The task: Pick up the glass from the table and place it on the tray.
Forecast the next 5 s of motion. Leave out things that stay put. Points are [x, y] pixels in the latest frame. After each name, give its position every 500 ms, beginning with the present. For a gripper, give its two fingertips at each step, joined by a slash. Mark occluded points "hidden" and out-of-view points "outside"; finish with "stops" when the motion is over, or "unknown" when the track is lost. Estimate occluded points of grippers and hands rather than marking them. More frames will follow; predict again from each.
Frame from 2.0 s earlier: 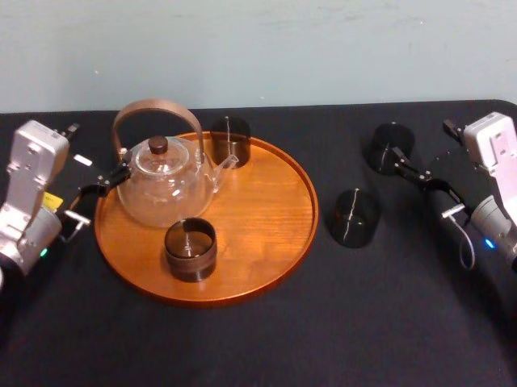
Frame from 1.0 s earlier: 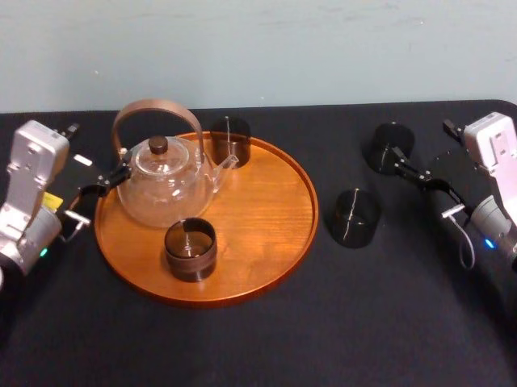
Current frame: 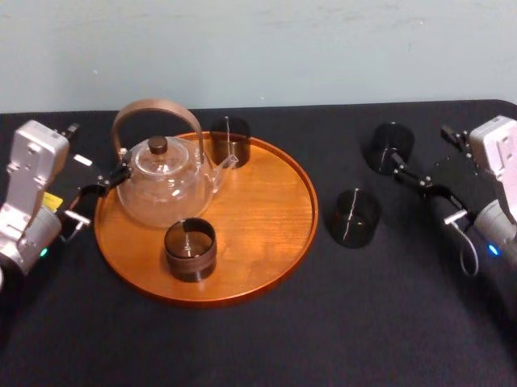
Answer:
smoky glass cup: [355, 218] [355, 218] [355, 218] [355, 218] [355, 218] [354, 217] [352, 216] [352, 216] [352, 216] [332, 213] [301, 208]
robot's right gripper: [391, 169]/[436, 144] [362, 208]/[405, 178] [357, 216]/[399, 187] [357, 226]/[397, 199] [355, 232]/[393, 208] [349, 228]/[386, 206] [333, 224]/[367, 203] [330, 224]/[365, 203] [332, 223]/[363, 204] [326, 212]/[358, 191] [287, 199]/[319, 172]

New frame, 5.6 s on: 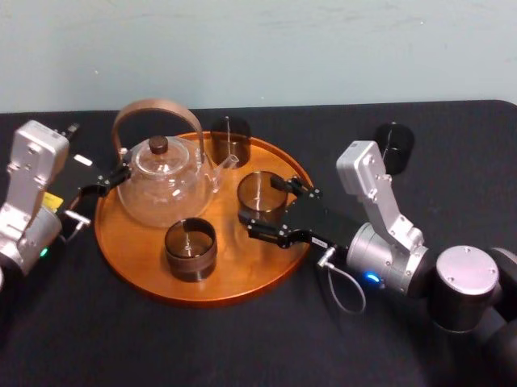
smoky glass cup: [263, 202] [254, 213] [249, 225] [246, 231] [244, 235] stops
robot's right gripper: [242, 215]/[272, 185] [234, 225]/[263, 195] [229, 238]/[257, 208] [227, 243]/[254, 214] [224, 247]/[252, 218] [224, 248]/[251, 220] [224, 248]/[252, 220] [223, 250]/[254, 219] [230, 254]/[260, 222] [254, 263]/[285, 231] [311, 243]/[344, 214]

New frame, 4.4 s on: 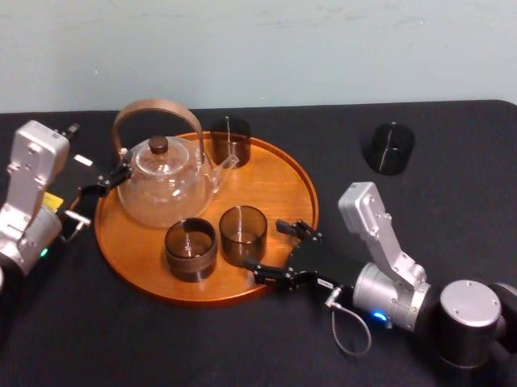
robot's right gripper: [247, 262]/[278, 230] [300, 248]/[334, 219] [345, 222]/[381, 198] [376, 210]/[414, 190] [396, 205]/[435, 189] [395, 201]/[433, 185] [390, 189]/[428, 175] [400, 175]/[439, 162] [399, 161]/[436, 153] [386, 159]/[421, 151] [377, 159]/[412, 149]

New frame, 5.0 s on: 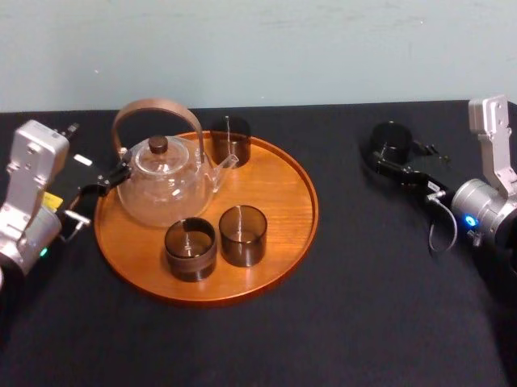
smoky glass cup: [389, 148] [388, 147] [388, 147] [387, 147] [386, 146] [386, 146] [385, 146] [383, 143] [352, 134] [311, 139] [277, 149]
robot's right gripper: [377, 159]/[412, 149] [374, 158]/[410, 149] [373, 155]/[409, 146] [373, 152]/[409, 145] [364, 149]/[400, 141] [364, 148]/[398, 140] [365, 148]/[397, 140] [363, 147]/[395, 139] [332, 138]/[364, 124] [286, 147]/[317, 128] [258, 157]/[287, 139]

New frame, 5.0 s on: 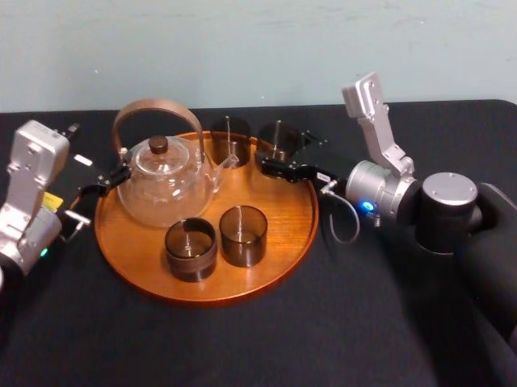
smoky glass cup: [277, 149] [266, 160] [269, 171] [269, 173] [269, 175] stops
robot's right gripper: [258, 157]/[287, 139] [247, 169]/[276, 151] [251, 179]/[280, 161] [251, 180]/[279, 162] [250, 182]/[279, 164] [251, 183]/[279, 165] [251, 186]/[282, 166] [269, 203]/[300, 182] [319, 191]/[352, 170] [369, 167]/[408, 150] [365, 169]/[402, 151]

